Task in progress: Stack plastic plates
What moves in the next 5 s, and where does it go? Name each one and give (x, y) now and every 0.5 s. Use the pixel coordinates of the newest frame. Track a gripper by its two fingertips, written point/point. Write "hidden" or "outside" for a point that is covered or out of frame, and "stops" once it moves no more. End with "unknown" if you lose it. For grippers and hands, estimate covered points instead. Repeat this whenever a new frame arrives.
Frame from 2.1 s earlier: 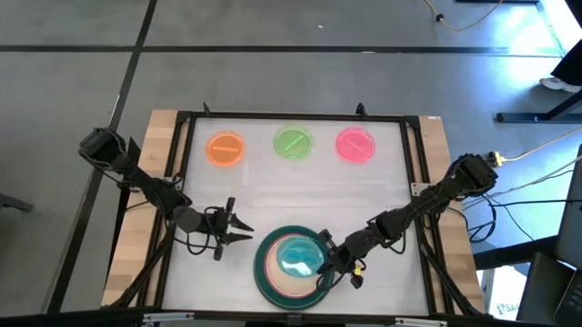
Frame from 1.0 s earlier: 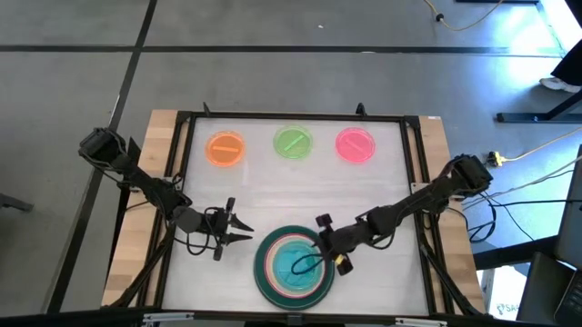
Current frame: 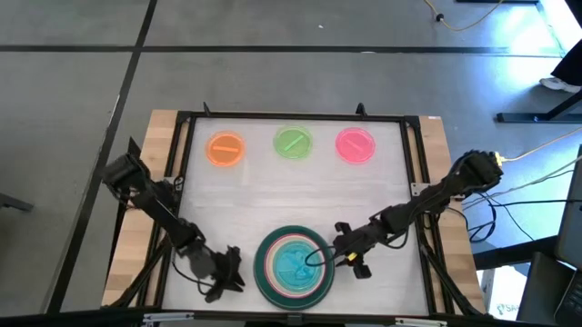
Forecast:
large dark green plate: (294, 267) (294, 267) (294, 257) (295, 245) (297, 239) stops
peach plate with pink rim: (295, 266) (295, 266) (294, 257) (296, 245) (298, 239) stops
translucent blue plate: (297, 266) (297, 266) (296, 255) (298, 243) (300, 236) stops
robot's left gripper: (245, 287)/(243, 291) (257, 286)/(255, 290) (259, 265)/(258, 270) (257, 238)/(257, 243) (253, 233)/(253, 237) (262, 238)/(262, 243) (266, 230)/(266, 235) stops
robot's right gripper: (337, 266)/(334, 259) (335, 265)/(332, 258) (327, 244)/(326, 237) (321, 221)/(321, 214) (321, 208)/(321, 201) (331, 206)/(331, 198) (343, 169)/(345, 162) (346, 163)/(349, 157) stops

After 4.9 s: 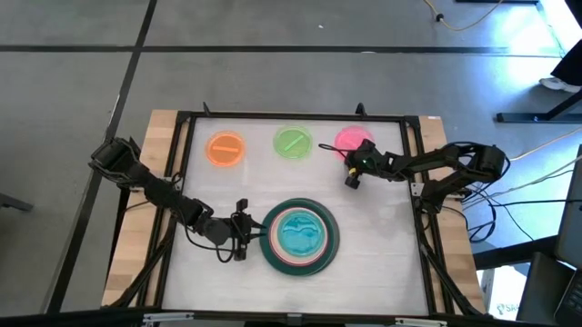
translucent pink plate: (354, 144) (339, 152) (324, 170) (313, 197) (307, 224) (303, 232) stops
robot's left gripper: (267, 229)/(266, 234) (266, 229)/(266, 234) (266, 229)/(266, 234) (267, 229)/(266, 234) (267, 229)/(267, 234) (267, 229)/(267, 234) (267, 229)/(267, 234) (265, 227)/(265, 232) (245, 181)/(246, 186) (233, 164)/(235, 168) (231, 161)/(232, 165)
robot's right gripper: (347, 161)/(347, 161) (339, 164)/(339, 164) (323, 188)/(323, 187) (321, 217)/(321, 217) (325, 245)/(325, 245) (318, 251)/(318, 251) (313, 248)/(312, 248) (314, 245)/(311, 236) (325, 231)/(323, 222) stops

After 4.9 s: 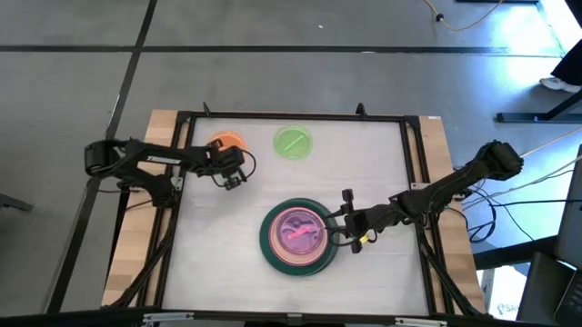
translucent orange plate: (226, 149) (226, 147) (239, 152) (273, 182) (291, 212) (299, 230) stops
robot's left gripper: (232, 162)/(233, 166) (231, 162)/(231, 163) (238, 168)/(238, 168) (269, 194)/(269, 194) (283, 235)/(283, 236) (286, 240)/(286, 241) (283, 229)/(281, 236) (284, 177)/(284, 183) (277, 158)/(276, 164) (283, 155)/(282, 161) (279, 153)/(279, 157)
robot's right gripper: (325, 227)/(324, 218) (325, 227)/(324, 218) (325, 226)/(324, 217) (325, 226)/(324, 217) (325, 225)/(324, 217) (325, 225)/(324, 217) (325, 225)/(324, 217) (325, 225)/(324, 217) (323, 215)/(323, 206) stops

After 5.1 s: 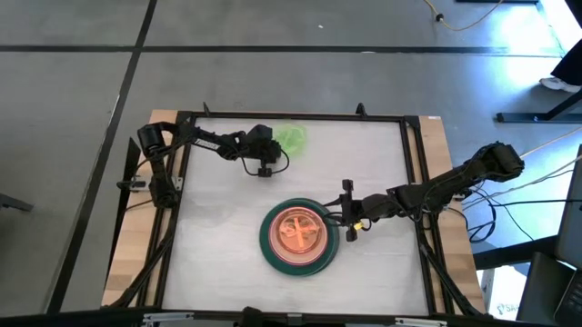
translucent light green plate: (288, 140) (290, 151) (297, 186) (297, 223) (297, 232) stops
robot's left gripper: (279, 155)/(279, 157) (285, 165)/(285, 165) (288, 200)/(288, 200) (284, 241)/(284, 241) (284, 245)/(284, 245) (283, 241)/(281, 246) (268, 222)/(266, 227) (251, 189)/(251, 194) (237, 169)/(238, 174) (233, 176)/(233, 177) (230, 174)/(230, 175)
robot's right gripper: (323, 215)/(323, 207) (323, 215)/(323, 207) (328, 214)/(328, 205) (335, 211)/(335, 202) (335, 211)/(335, 202) (335, 211)/(335, 202) (336, 203)/(337, 195) (341, 191)/(341, 187) (355, 181)/(355, 181) (361, 184)/(361, 184) (364, 177)/(364, 177)

